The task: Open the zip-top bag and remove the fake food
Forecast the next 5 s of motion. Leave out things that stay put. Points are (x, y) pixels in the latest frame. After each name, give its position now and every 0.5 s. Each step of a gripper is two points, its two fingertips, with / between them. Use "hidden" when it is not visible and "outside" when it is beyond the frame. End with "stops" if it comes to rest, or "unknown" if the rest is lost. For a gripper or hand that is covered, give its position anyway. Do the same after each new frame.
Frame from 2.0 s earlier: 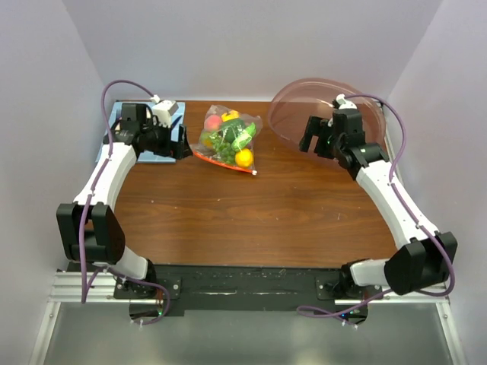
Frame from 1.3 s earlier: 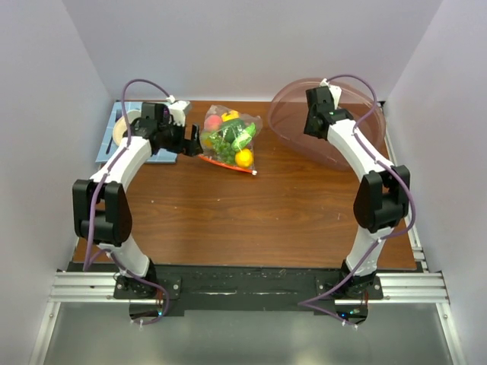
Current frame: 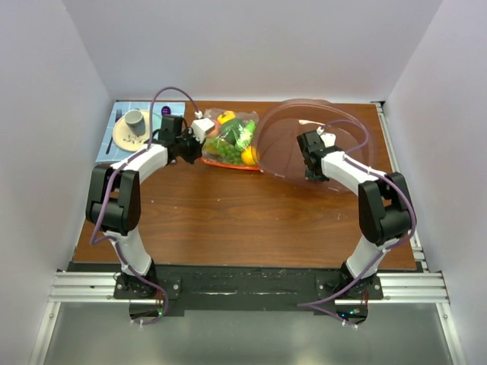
clear zip-top bag with orange zipper: (231, 139) (208, 152) (190, 184) (187, 185) (190, 192) (184, 188) (181, 188) (193, 193) (191, 194) (194, 196) (201, 204)
large pink transparent bowl: (314, 145) (312, 167) (313, 187) stops
green grapes: (226, 151) (205, 161) (190, 188) (199, 184) (198, 187) (194, 188) (193, 188) (200, 192) (200, 194) (201, 197) (204, 200)
orange-green mango: (212, 144) (191, 154) (175, 177) (177, 181) (179, 186) (176, 185) (174, 185) (180, 189) (179, 189) (180, 191) (184, 198)
yellow lemon: (250, 156) (225, 175) (204, 207) (220, 197) (223, 214) hidden hidden hidden (220, 215) (219, 216) (224, 217)
green bell pepper: (232, 130) (212, 144) (194, 179) (194, 177) (194, 179) (190, 176) (190, 177) (196, 181) (195, 181) (195, 182) hidden
yellow bell pepper: (227, 119) (205, 133) (181, 166) (168, 193) (170, 198) (164, 192) (162, 195) (172, 196) (168, 197) (172, 198) (190, 221)
pink-red peach: (213, 126) (190, 136) (175, 159) (155, 179) (160, 183) (154, 179) (151, 179) (164, 184) (161, 184) (164, 183) hidden
light green cucumber-like gourd: (246, 135) (226, 153) (203, 182) (202, 180) hidden hidden hidden hidden hidden hidden hidden
robot's left gripper: (201, 155)/(201, 155) (183, 156)/(183, 156) (178, 164)/(178, 164) (179, 161)/(179, 161) (181, 165)/(181, 165) (182, 166)/(182, 166) (182, 164)/(182, 164) (183, 169)/(183, 169) (183, 170)/(183, 170) (182, 169)/(183, 171) (178, 156)/(189, 187)
robot's right gripper: (318, 179)/(318, 179) (322, 201)/(322, 201) (294, 205)/(309, 204) (230, 197)/(250, 184) (205, 204)/(220, 188) (204, 202)/(210, 196) (210, 206)/(210, 206) (211, 210)/(221, 199) (209, 216)/(223, 200) (217, 209)/(217, 209) (217, 203)/(217, 203)

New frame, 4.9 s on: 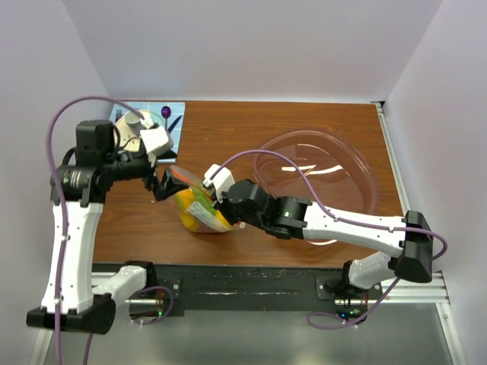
clear zip-top bag with orange zipper: (201, 203) (204, 208) (206, 211) (205, 213) (202, 215) (202, 217) (200, 215) (210, 227) (216, 235) stops
green grapes: (204, 200) (203, 201) (205, 204) (204, 205) (205, 201) (205, 201) (205, 202) (206, 209) (206, 214) (207, 218) (206, 220)
orange-green mango: (184, 198) (183, 198) (188, 201) (185, 206) (182, 207) (182, 209) (180, 212) (191, 220) (196, 224) (198, 225) (196, 231)
yellow lemon: (224, 217) (225, 216) (224, 215) (224, 215) (221, 208) (223, 207) (224, 203) (221, 211) (218, 217) stops
yellow bell pepper: (189, 221) (194, 225) (195, 227) (194, 227) (193, 227) (196, 231) (201, 232) (211, 248) (215, 257) (212, 261) (219, 262)
purple onion: (207, 224) (212, 227) (212, 229) (212, 230) (211, 225) (214, 226) (217, 224) (218, 236) (218, 243) (216, 245) (222, 247)
robot's left gripper: (177, 155)/(189, 184) (192, 179)/(196, 213) (200, 177)/(201, 199) (203, 201)/(203, 201) (200, 195)/(200, 195) (201, 196)/(201, 196) (201, 198)/(201, 198) (207, 190)/(204, 213) (223, 191)/(218, 213) (223, 202)/(223, 202) (218, 203)/(218, 203)
robot's right gripper: (217, 204)/(217, 204) (214, 199)/(214, 199) (208, 200)/(208, 200) (207, 199)/(207, 199) (235, 205)/(256, 182) (230, 214)/(244, 196) (234, 207)/(237, 202) (227, 211)/(227, 211) (222, 215)/(222, 215) (224, 217)/(224, 217) (223, 220)/(233, 201)

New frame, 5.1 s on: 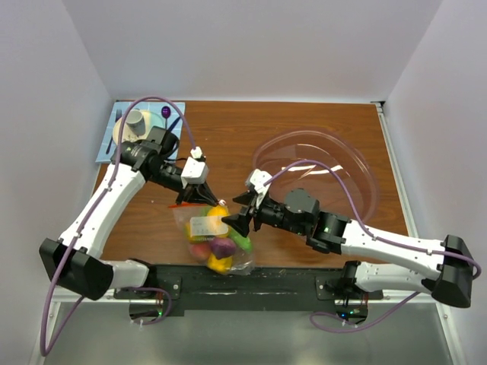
clear zip-top bag with orange zipper: (214, 236) (219, 236) (222, 238) (222, 239) (222, 237) (236, 233) (239, 232) (230, 221) (213, 210) (207, 213) (212, 213)
green grapes: (205, 221) (208, 224) (211, 227) (211, 228) (211, 227) (222, 224) (226, 221) (218, 206) (205, 194) (202, 197) (211, 197)
orange-green mango: (196, 232) (199, 234) (202, 236) (202, 237) (202, 238) (215, 233) (220, 234) (210, 217) (191, 204) (187, 208) (195, 213)
yellow lemon: (218, 217) (214, 218) (213, 220) (212, 223) (210, 219) (219, 218) (225, 213) (226, 204) (218, 198) (220, 206) (232, 201)
yellow bell pepper: (220, 262) (230, 259) (234, 258) (234, 259) (235, 258) (250, 251) (254, 253) (240, 242) (215, 232) (208, 234) (211, 238)
pink-red peach: (200, 250) (208, 251) (211, 252) (211, 253) (212, 255) (226, 249) (230, 250) (219, 233) (198, 222) hidden (189, 225)
purple onion: (223, 247) (228, 244) (231, 245) (230, 245) (228, 244) (239, 238) (245, 238) (240, 231) (224, 224) stops
light green cucumber-like gourd: (240, 239) (245, 234) (247, 233) (247, 234) (247, 232) (261, 228) (267, 228) (257, 223) (243, 218) hidden (236, 234)
robot's left gripper: (218, 203)/(218, 203) (216, 204)/(216, 204) (220, 192)/(212, 221) (222, 196)/(218, 213) (221, 201)/(221, 203) (221, 203)/(221, 205) (222, 201)/(221, 203) (196, 182)/(197, 185) (169, 171)/(170, 173) (168, 177)/(169, 179) (181, 189)/(181, 192)
robot's right gripper: (222, 219)/(232, 200) (218, 217)/(221, 212) (219, 217)/(219, 217) (217, 218)/(217, 218) (214, 215)/(214, 215) (222, 208)/(222, 208) (231, 208)/(231, 208) (239, 204)/(239, 204) (231, 203)/(231, 203) (235, 214)/(235, 214) (225, 216)/(235, 203)

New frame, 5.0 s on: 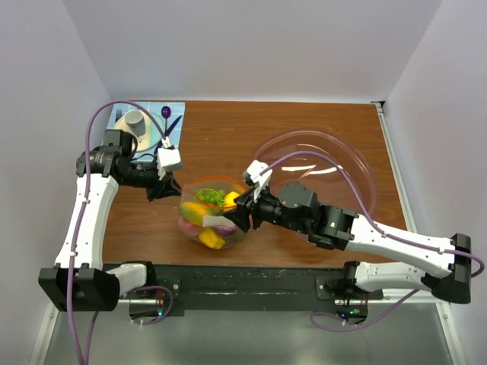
clear zip-top bag with orange zipper: (212, 213) (211, 214) (213, 214) (212, 216) (202, 221) (198, 222) (205, 218) (205, 216) (203, 201) (204, 194) (200, 196)
green grapes: (212, 197) (208, 200) (210, 200) (208, 202) (200, 205) (200, 205) (215, 200) (237, 184) (292, 162) (296, 199) (296, 199)
orange-green mango: (196, 213) (198, 219) (198, 220) (197, 221) (190, 222) (188, 218) (195, 209) (206, 204) (212, 193) (221, 186) (228, 181)
yellow lemon: (233, 201) (233, 203) (234, 201) (234, 203) (227, 212) (224, 222) (224, 229) (223, 226) (220, 217) (222, 207) (224, 199)
green bell pepper: hidden hidden hidden hidden hidden hidden hidden hidden (196, 195) (201, 186) (204, 185)
yellow bell pepper: (212, 238) (215, 241) (215, 242) (213, 243) (198, 246) (184, 243) (180, 235) (179, 232) (174, 213) (173, 205) (172, 202)
pink-red peach: (189, 225) (192, 236) (192, 237) (190, 237) (177, 235) (170, 227) (178, 216) (183, 210) (184, 192) (187, 186) (188, 188)
purple onion: (224, 227) (228, 225) (229, 226) (227, 228) (215, 236) (204, 239) (198, 235) (197, 230) (195, 215) (199, 208) (204, 208)
light green cucumber-like gourd: (236, 234) (236, 235) (236, 235) (235, 236) hidden hidden (198, 247) (197, 244) (187, 226) (185, 217) (189, 215)
robot's left gripper: (181, 190)/(182, 192) (181, 191)/(181, 193) (183, 192)/(184, 195) (184, 192)/(184, 195) (186, 191)/(187, 193) (193, 183)/(194, 205) (181, 187)/(189, 213) (180, 202)/(186, 218) (182, 178)/(187, 194) (183, 180)/(192, 200) (185, 180)/(193, 200)
robot's right gripper: (223, 214)/(233, 201) (216, 203)/(224, 195) (219, 173)/(225, 169) (209, 193)/(223, 182) (205, 209)/(220, 196) (206, 215)/(209, 211) (219, 212)/(221, 210) (242, 191)/(245, 189) (297, 172)/(300, 171) (282, 170)/(311, 166) (244, 193)/(263, 186)

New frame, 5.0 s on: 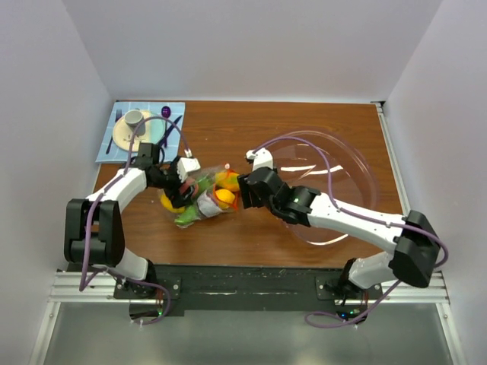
clear zip-top bag with orange zipper: (200, 196) (192, 208) (189, 210) (188, 204) (189, 204) (194, 203) (194, 200) (196, 199) (199, 197) (199, 199) (200, 202)
orange-green mango: (229, 181) (230, 189) (232, 198) (240, 215) (252, 209) (297, 171) (310, 208) hidden hidden hidden hidden
yellow lemon: (224, 198) (217, 210) (214, 212) (212, 214) (213, 213) (219, 211) (219, 211) (219, 213) (218, 217) (217, 218) (222, 220)
green bell pepper: (204, 185) (200, 195) (197, 197) (194, 194) (194, 194) (198, 194) (199, 193) (200, 193) (202, 192) hidden hidden
yellow bell pepper: (172, 202) (163, 213) (159, 214) (160, 207) (160, 206) (165, 208) (165, 204) (170, 200) (174, 191) (178, 195) (184, 197)
pink-red peach: (188, 188) hidden hidden (174, 189) (174, 189) (178, 189) (179, 185) (183, 182) (190, 177) (192, 179) (202, 182)
purple onion: (204, 208) (200, 217) (198, 219) hidden hidden hidden hidden hidden hidden hidden hidden
light green cucumber-like gourd: (189, 215) (181, 224) (178, 226) (174, 222) (175, 221) (182, 223) (179, 221) (180, 217) (180, 210) (183, 213) (185, 215)
robot's left gripper: (185, 182)/(192, 203) (178, 192)/(181, 215) (174, 192)/(177, 215) (146, 186)/(157, 204) (147, 208)/(157, 225) (159, 218)/(159, 218) (154, 200)/(162, 216) (158, 203)/(167, 217) (161, 188)/(169, 203) (167, 195)/(175, 210) (171, 205)/(172, 207)
robot's right gripper: (244, 193)/(262, 187) (225, 198)/(248, 187) (220, 204)/(240, 191) (225, 212)/(241, 202) (232, 204)/(245, 196) (292, 158)/(309, 158) (278, 170)/(307, 164) (241, 200)/(261, 182) (222, 216)/(237, 195) (209, 220)/(226, 201) (216, 226)/(231, 211)

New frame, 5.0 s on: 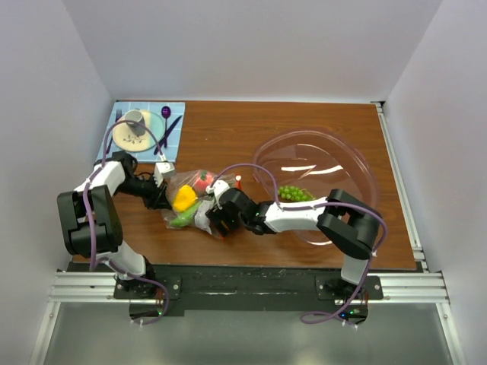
clear zip-top bag with orange zipper: (200, 202) (194, 200) (187, 199) (187, 201) (190, 201) (191, 202) (190, 201) (191, 201) (193, 200) stops
yellow lemon: (221, 221) (228, 216) (250, 186) hidden (322, 174) (327, 185) (321, 177) (326, 184) hidden (327, 187) (328, 191)
green bell pepper: hidden (212, 196) (211, 193) (211, 196) (214, 197) (215, 197) hidden hidden hidden (300, 179) (310, 178)
yellow bell pepper: (184, 198) (182, 191) (169, 194) (170, 195) (175, 195) (177, 195) (177, 195) (177, 195) (179, 196) (180, 196) (182, 193)
pink-red peach: (202, 182) (203, 180) (189, 181) (191, 182) (194, 182) (195, 182) (195, 182) (196, 182) (198, 182) stops
light green cucumber-like gourd: (186, 215) (181, 211) (170, 213) (168, 211) (173, 211) (175, 211) (175, 211) (175, 211) (176, 212) (180, 212) (181, 210)
robot's left gripper: (171, 205)/(172, 207) (169, 196)/(169, 196) (155, 204)/(155, 204) (157, 205)/(157, 205) (162, 208)/(162, 208) (165, 208)/(165, 208) (165, 209)/(165, 209) (164, 209)/(164, 209) (165, 209)/(165, 209) (169, 211)/(169, 211) (169, 208)/(169, 208)
robot's right gripper: (216, 226)/(231, 211) (223, 225)/(236, 214) (243, 199)/(260, 189) (283, 184)/(309, 180) (235, 195)/(259, 181) (215, 210)/(232, 190) (204, 206)/(218, 185) (214, 207)/(225, 192) (270, 163)/(291, 160) (263, 177)/(290, 169) (226, 209)/(245, 191)

